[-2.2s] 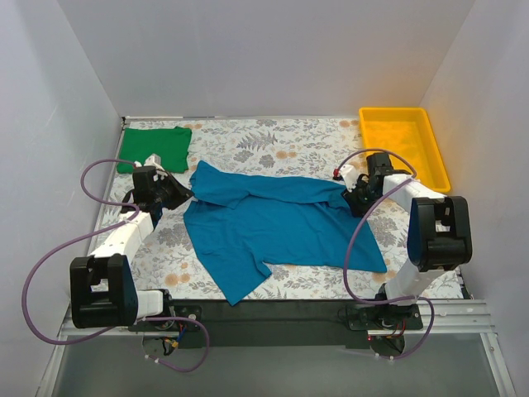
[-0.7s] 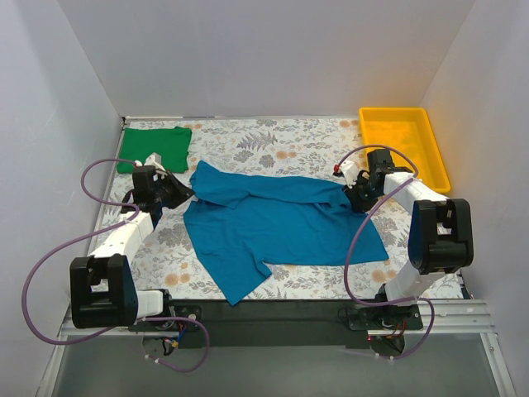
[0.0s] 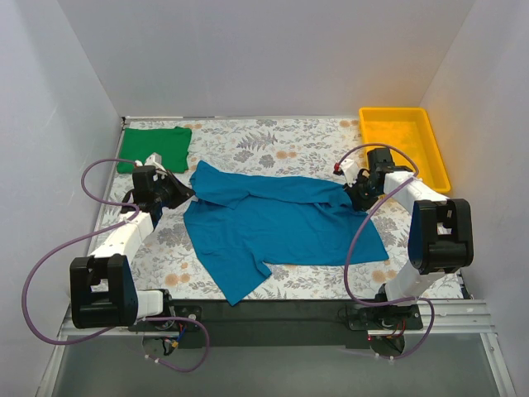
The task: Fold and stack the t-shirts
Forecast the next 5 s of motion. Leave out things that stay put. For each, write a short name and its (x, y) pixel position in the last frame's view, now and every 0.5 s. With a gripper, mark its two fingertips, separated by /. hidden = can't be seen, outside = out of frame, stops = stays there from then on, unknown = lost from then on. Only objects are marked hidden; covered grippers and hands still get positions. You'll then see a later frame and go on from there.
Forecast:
teal t-shirt: (271, 227) (271, 227) (272, 227) (272, 227) (272, 227) (272, 228) (272, 229) (272, 230) (264, 219) (252, 201) (236, 220)
robot's left gripper: (193, 192)/(194, 191) (193, 192)/(194, 191) (193, 192)/(195, 191) (193, 190)/(194, 189) (192, 188)/(193, 187) (190, 186)/(192, 185) (187, 180)/(189, 180) (185, 176)/(186, 175) (181, 161)/(182, 160) (152, 112)/(153, 112) (126, 121)/(127, 120)
robot's right gripper: (355, 208)/(356, 208) (357, 203)/(357, 203) (356, 200)/(356, 200) (356, 193)/(356, 193) (354, 191)/(354, 191) (353, 192)/(353, 192) (354, 190)/(354, 190) (354, 190)/(354, 190) (352, 186)/(352, 186) (373, 147)/(373, 147) (359, 190)/(359, 190)

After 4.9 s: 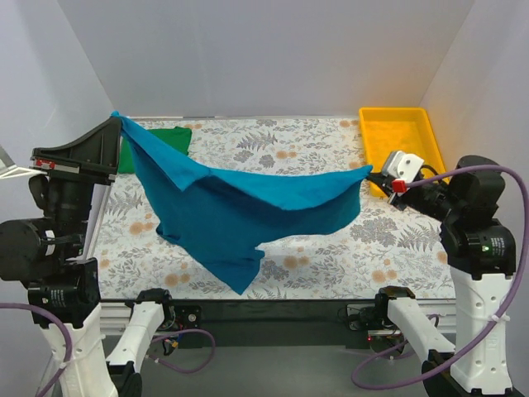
teal t-shirt: (235, 208) (238, 246) (241, 247) (241, 247) (241, 247) (244, 245) (251, 229) (255, 202) (251, 221) (253, 255) (259, 259)
robot's left gripper: (115, 113)/(116, 113) (177, 169)/(178, 168) (185, 177)/(186, 176) (185, 181)/(187, 179) (185, 180)/(187, 179) (185, 180)/(187, 179) (171, 146)/(172, 145) (112, 105)/(113, 105) (29, 131)/(30, 133) (144, 121)/(145, 120) (194, 172)/(195, 170)
robot's right gripper: (366, 173)/(366, 173) (350, 224)/(350, 224) (346, 228)/(347, 228) (346, 225)/(348, 221) (348, 219)/(348, 219) (348, 213)/(348, 213) (355, 170)/(355, 170) (412, 137)/(412, 137) (457, 151)/(457, 151) (388, 150)/(388, 150) (357, 185)/(357, 185)

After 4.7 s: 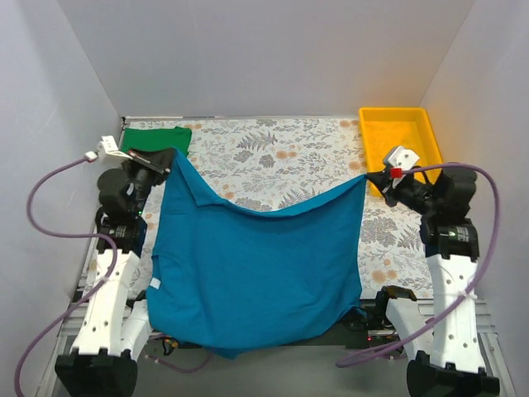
teal t-shirt: (254, 266) (261, 255) (265, 248) (266, 243) (266, 239) stops
robot's left gripper: (171, 148)/(172, 147) (196, 167)/(197, 165) (192, 147)/(194, 146) (186, 147)/(187, 145) (187, 142)/(188, 141) (193, 146)/(194, 145) (195, 146)/(196, 145) (196, 149)/(197, 148) (197, 150)/(199, 149) (194, 155)/(195, 153) (196, 155)/(198, 152)
robot's right gripper: (366, 173)/(366, 173) (359, 178)/(359, 178) (354, 163)/(354, 163) (340, 156)/(340, 156) (346, 155)/(346, 155) (346, 155)/(346, 155) (344, 157)/(344, 157) (342, 157)/(342, 157) (341, 162)/(341, 162) stops

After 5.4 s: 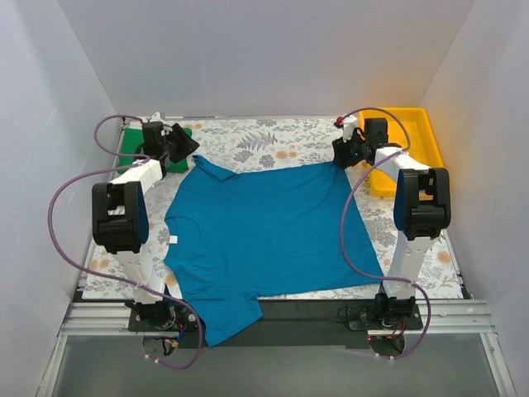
robot's left gripper: (189, 151)/(198, 145) (196, 164)/(203, 158) (191, 162)/(198, 156) (194, 158)/(197, 155) (196, 157)/(197, 156) stops
robot's right gripper: (334, 162)/(344, 155) (309, 176)/(314, 169) (319, 172)/(324, 166) (319, 173)/(325, 168) (336, 161)/(340, 158) (342, 162)/(347, 160) stops

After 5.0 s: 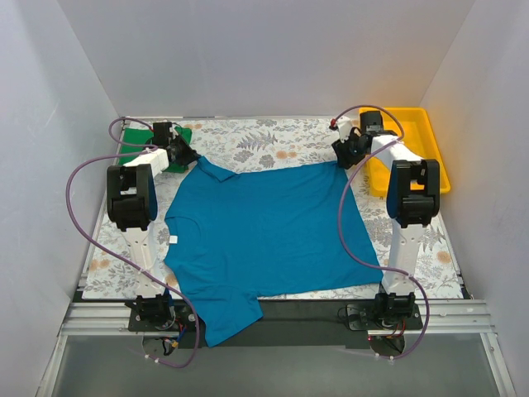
robot's left gripper: (198, 157)/(199, 156) (198, 157)/(199, 156) (198, 157)/(199, 156) (197, 150)/(198, 149) (194, 143)/(195, 142) (191, 148)/(192, 146) (191, 158)/(192, 157) (190, 161)/(191, 159) (190, 169)/(191, 167) (188, 172)/(189, 171) (188, 181)/(189, 180)
robot's right gripper: (340, 166)/(347, 159) (339, 163)/(344, 158) (339, 160)/(339, 160) (343, 156)/(343, 156) (344, 162)/(344, 162) (348, 165)/(348, 165) (351, 168)/(351, 168) (352, 169)/(352, 169) (351, 171)/(351, 171) (354, 173)/(354, 173) (356, 175)/(356, 175)

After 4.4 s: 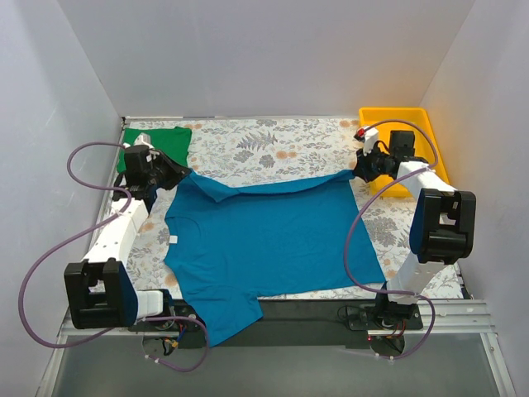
robot's left gripper: (188, 171)/(190, 170) (188, 181)/(189, 179) (189, 190)/(190, 188) (190, 196)/(192, 194) (193, 197)/(194, 196) (196, 199)/(197, 198) (198, 205)/(199, 203) (197, 203)/(198, 202) (192, 194)/(194, 193) stops
robot's right gripper: (354, 172)/(354, 172) (356, 174)/(356, 174) (355, 179)/(355, 179) (355, 180)/(355, 180) (355, 180)/(355, 180) (354, 183)/(357, 181) (339, 188)/(347, 180) (260, 214)/(259, 201) (235, 219)/(234, 210) (223, 226)/(222, 220) (221, 225)/(220, 219)

